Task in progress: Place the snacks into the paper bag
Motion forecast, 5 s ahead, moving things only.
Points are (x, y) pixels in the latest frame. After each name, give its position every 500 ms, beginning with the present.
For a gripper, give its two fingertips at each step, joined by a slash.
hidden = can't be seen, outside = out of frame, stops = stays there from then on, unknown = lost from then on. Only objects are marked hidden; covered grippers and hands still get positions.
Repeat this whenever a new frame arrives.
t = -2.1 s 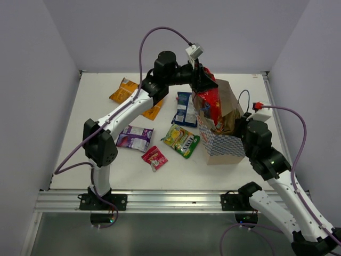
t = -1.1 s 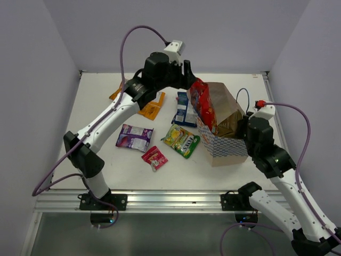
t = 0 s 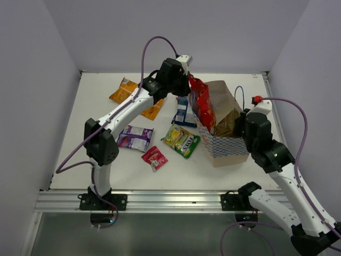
large red chip bag: (204, 105) (214, 114) stops
robot's left gripper: (190, 91)/(190, 91) (208, 83)/(208, 83) (202, 80)/(204, 80) (165, 72)/(181, 74) (137, 80)/(156, 79) (143, 102)/(159, 103) (162, 130)/(175, 134) (146, 108)/(162, 113) (144, 102)/(158, 109) (151, 106)/(151, 106) (155, 113)/(155, 113)
robot's right gripper: (237, 119)/(237, 119) (239, 114)/(239, 114) (240, 124)/(240, 124) (237, 117)/(249, 119) (240, 110)/(265, 112) (239, 114)/(264, 114) (240, 114)/(264, 114) stops

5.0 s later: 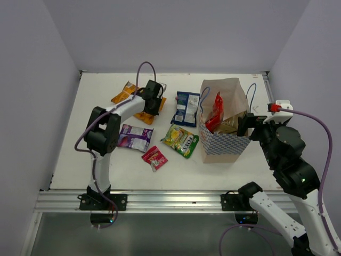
orange chip bag: (139, 103) (138, 104) (137, 106) (137, 106) (137, 106) (137, 106) (136, 106) (134, 104) (145, 80) (164, 57) (187, 54)
robot's left gripper: (155, 114)/(155, 114) (153, 119)/(153, 119) (143, 111)/(154, 113) (128, 118)/(144, 114) (140, 108)/(157, 112) (146, 110)/(161, 117) (143, 106)/(153, 111) (145, 110)/(145, 110) (137, 68)/(137, 68) (144, 36)/(144, 36) (173, 27)/(173, 27)
robot's right gripper: (240, 117)/(264, 116) (240, 117)/(264, 117) (241, 118)/(265, 117) (241, 118)/(265, 117) (241, 118)/(265, 117) (241, 118)/(265, 118) (242, 119)/(266, 118) (242, 119)/(266, 119) (242, 117)/(266, 116) (246, 112)/(270, 114) (249, 114)/(273, 117)

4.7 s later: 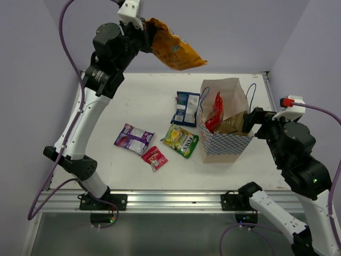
orange chip bag: (174, 47) (198, 61) (220, 75) (227, 90) (229, 95) (228, 96) (225, 98) stops
robot's left gripper: (156, 28)/(156, 28) (193, 23)/(193, 23) (222, 48)/(222, 48) (231, 65)/(231, 65) (231, 71)/(231, 71) (230, 73)/(231, 79) (234, 79)/(234, 91) (222, 67)/(231, 92) (171, 64)/(191, 72) (128, 99)/(148, 101) (124, 108)/(144, 110)
robot's right gripper: (246, 114)/(270, 116) (250, 116)/(274, 120) (252, 117)/(276, 121) (246, 118)/(270, 120) (242, 116)/(266, 117) (241, 116)/(265, 117) (242, 116)/(266, 117) (236, 110)/(258, 108) (222, 96)/(244, 93) (211, 93)/(231, 92) (218, 94)/(223, 94)

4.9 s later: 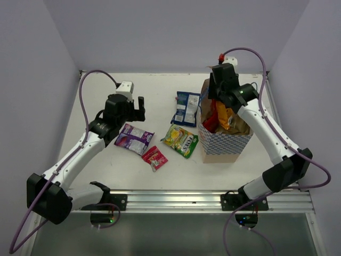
orange chip bag: (223, 100) (226, 97) (228, 94) (228, 98) (229, 100) (230, 100) (230, 100) (230, 100) (231, 100) (234, 98) (235, 100)
brown chip bag: (234, 126) (234, 127) (233, 127) (233, 126) (233, 125) (233, 125) (233, 125) (233, 125) (232, 124) (230, 123) (229, 122)
robot's left gripper: (125, 108)/(144, 110) (124, 108)/(143, 110) (122, 109)/(142, 110) (122, 109)/(141, 110) (122, 109)/(141, 110) (122, 109)/(142, 110) (146, 102)/(164, 106) (185, 109)/(203, 117) (195, 109)/(207, 113) (209, 103)/(209, 103) (208, 104)/(208, 104)
robot's right gripper: (214, 92)/(227, 93) (227, 96)/(227, 96) (228, 96)/(228, 96) (221, 97)/(234, 99) (226, 91)/(243, 94) (246, 96)/(263, 99) (246, 110)/(258, 112) (242, 108)/(251, 110) (244, 108)/(249, 109) (247, 106)/(247, 106) (246, 107)/(246, 107)

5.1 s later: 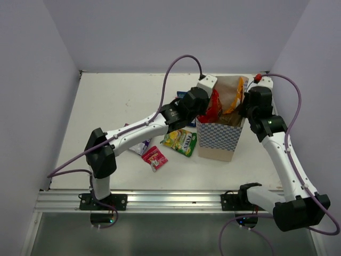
robot's left gripper: (205, 101)/(205, 101) (208, 108)/(209, 108) (202, 101)/(209, 104) (187, 87)/(208, 96) (152, 82)/(173, 87) (125, 116)/(143, 115) (127, 134)/(146, 137) (136, 137)/(151, 144) (137, 139)/(144, 142) (139, 139)/(139, 139) (146, 106)/(146, 106)
robot's right gripper: (245, 106)/(245, 106) (245, 108)/(245, 108) (245, 108)/(247, 109) (241, 107)/(257, 111) (246, 105)/(268, 111) (246, 109)/(268, 114) (242, 111)/(263, 115) (241, 111)/(262, 114) stops

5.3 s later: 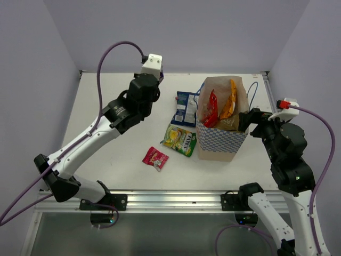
purple candy packet: (153, 84) (182, 55) (206, 64) (217, 69) (223, 65) (224, 79) (223, 91) (222, 98) (220, 106) stops
robot's left gripper: (149, 81)/(149, 81) (175, 53)/(175, 53) (201, 62)/(201, 62) (215, 70)/(215, 70) (221, 61)/(221, 61) (222, 78)/(222, 78) (223, 87)/(223, 87) (219, 90)/(226, 91) (210, 80)/(226, 84) (182, 63)/(200, 70) (155, 98)/(171, 101)

